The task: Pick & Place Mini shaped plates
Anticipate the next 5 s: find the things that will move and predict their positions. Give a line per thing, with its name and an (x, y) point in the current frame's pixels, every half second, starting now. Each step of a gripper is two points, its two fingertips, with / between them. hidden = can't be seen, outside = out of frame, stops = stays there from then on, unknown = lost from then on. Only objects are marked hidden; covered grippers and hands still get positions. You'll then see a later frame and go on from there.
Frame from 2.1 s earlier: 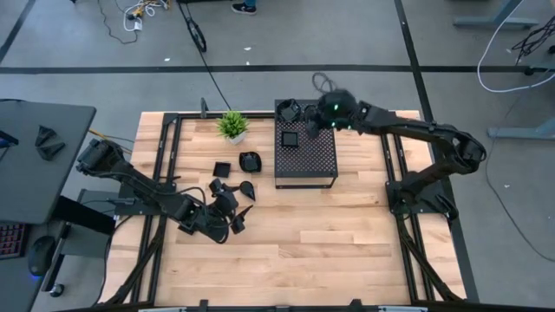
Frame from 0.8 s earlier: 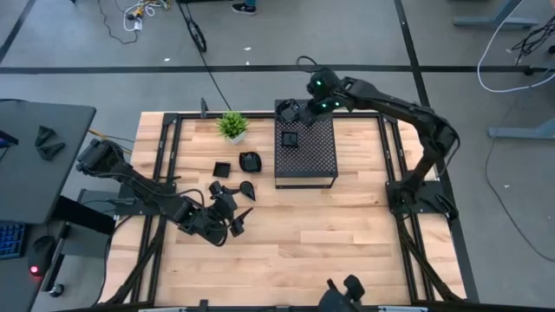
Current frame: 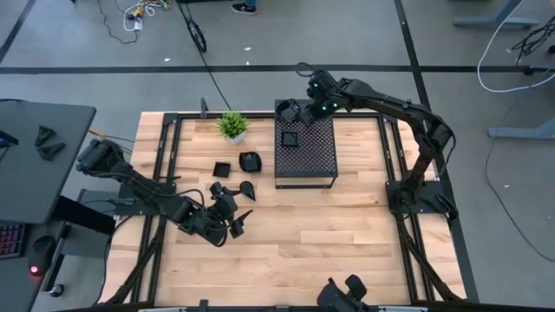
robot's left gripper: (243, 192)/(252, 210) (243, 193)/(252, 212) (239, 212)/(243, 235) (192, 223)/(201, 239) (191, 223)/(200, 229) (195, 225)/(199, 228) (195, 226)/(198, 227) (194, 225)/(197, 227) (203, 229)/(204, 230) (253, 204)/(253, 205) (290, 154)/(290, 154)
robot's right gripper: (311, 114)/(311, 113) (310, 111)/(310, 111) (287, 183)/(287, 183) (296, 230)/(296, 229) (296, 225)/(296, 224) (296, 224)/(296, 223) (296, 224)/(296, 223) (296, 224)/(296, 223) (296, 224)/(296, 223) (297, 225)/(298, 225) (301, 231)/(301, 231)

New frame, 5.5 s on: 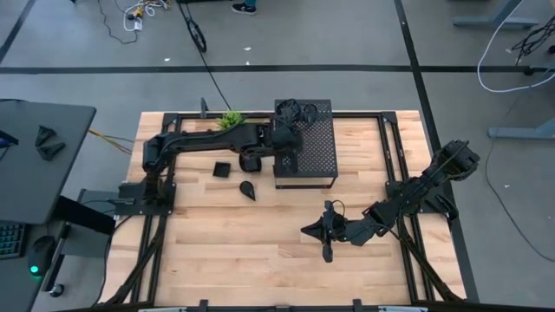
robot's left gripper: (290, 145)/(290, 145) (291, 141)/(291, 141) (291, 141)/(291, 142) (292, 141)/(292, 144) (288, 142)/(288, 146) (252, 153)/(252, 154) (209, 175)/(210, 177) (213, 183)/(215, 185) (243, 170)/(250, 178) (254, 167)/(256, 176) (253, 168)/(253, 172)
robot's right gripper: (301, 231)/(301, 231) (301, 231)/(301, 231) (301, 231)/(301, 231) (301, 231)/(301, 231) (301, 231)/(301, 231) (301, 231)/(301, 231) (301, 224)/(301, 224) (298, 217)/(298, 216) stops

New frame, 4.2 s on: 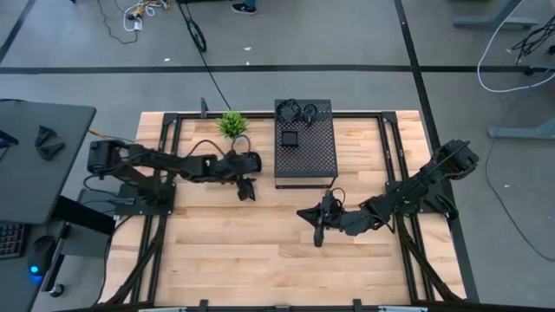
black rounded mini bowl: (250, 162) (250, 162) (250, 162) (251, 166) (251, 175) (254, 215) (256, 227) (257, 226) (258, 225) (267, 209) (276, 166)
robot's left gripper: (251, 171)/(255, 180) (253, 168)/(254, 175) (253, 170)/(253, 171) (254, 174)/(254, 174) (252, 184)/(252, 185) (250, 227)/(250, 227) (250, 241)/(250, 241) (252, 238)/(252, 238) (253, 236)/(253, 236) (261, 231)/(258, 240) (247, 219)/(246, 228)
robot's right gripper: (297, 213)/(297, 213) (297, 213)/(297, 213) (297, 213)/(297, 213) (297, 214)/(297, 213) (297, 214)/(297, 213) (291, 242)/(290, 241) (269, 248)/(267, 241) (264, 240)/(261, 231) (264, 238)/(263, 235) (266, 242)/(265, 241) (274, 174)/(274, 173)

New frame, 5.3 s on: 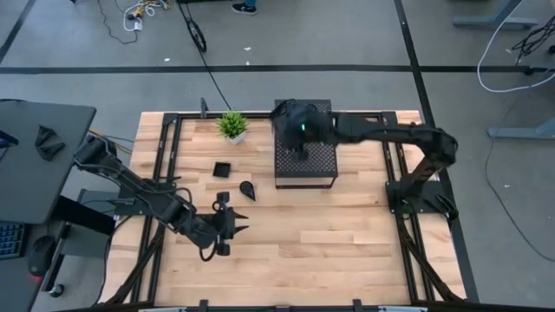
robot's left gripper: (248, 218)/(248, 225) (248, 218)/(248, 225) (249, 217)/(249, 224) (249, 217)/(249, 224) (249, 217)/(249, 224) (249, 217)/(249, 224) (249, 215)/(249, 223) (249, 215)/(249, 223) (233, 215)/(234, 222) (212, 199)/(215, 204) (212, 180)/(220, 187)
robot's right gripper: (280, 133)/(280, 133) (285, 121)/(285, 120) (289, 118)/(289, 117) (290, 119)/(290, 116) (291, 122)/(291, 112) (301, 110)/(301, 109) (297, 111)/(297, 110) (287, 121)/(287, 121) (270, 210)/(270, 210) (268, 248)/(267, 246) (268, 242)/(269, 232)

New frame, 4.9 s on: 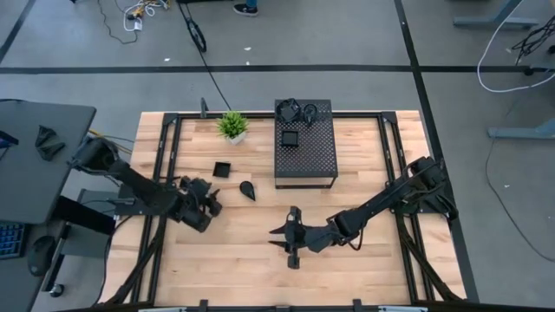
black square mini plate: (222, 170) (225, 166) (226, 165) (225, 165) (225, 165) (245, 164) (270, 161) (291, 147) (293, 142) stops
robot's left gripper: (212, 184)/(219, 190) (221, 173)/(226, 183) (228, 172)/(229, 181) (225, 169)/(226, 174) (225, 171)/(225, 171) (231, 177)/(231, 177) (268, 168)/(268, 168) (293, 147)/(293, 147) (290, 142)/(290, 142) stops
robot's right gripper: (269, 241)/(269, 233) (265, 240)/(266, 230) (265, 240)/(266, 230) (265, 240)/(266, 230) (265, 240)/(266, 230) (276, 259)/(275, 248) (312, 260)/(311, 249) stops

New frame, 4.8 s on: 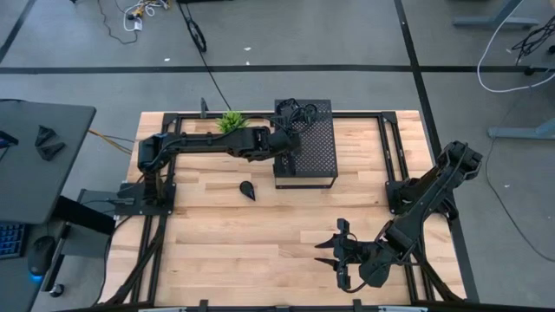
black teardrop mini plate: (247, 190) (247, 190) (247, 190) (247, 190) (247, 190) (247, 190) (247, 190) (247, 190) (252, 195) (257, 202) (263, 208)
robot's left gripper: (290, 142)/(291, 143) (289, 141)/(289, 148) (289, 142)/(289, 143) (287, 138)/(287, 140) (275, 141)/(275, 143) (228, 151)/(228, 151) (232, 169)/(232, 170) (237, 174)/(237, 175) (240, 177)/(240, 177) (245, 193)/(245, 193) (251, 207)/(251, 207)
robot's right gripper: (315, 259)/(315, 248) (315, 259)/(315, 248) (315, 259)/(315, 248) (315, 259)/(315, 248) (314, 258)/(315, 247) (304, 263)/(305, 252) (292, 250)/(294, 240) (285, 247)/(286, 237) (285, 248)/(286, 237) (285, 250)/(286, 239) (285, 255)/(285, 244)

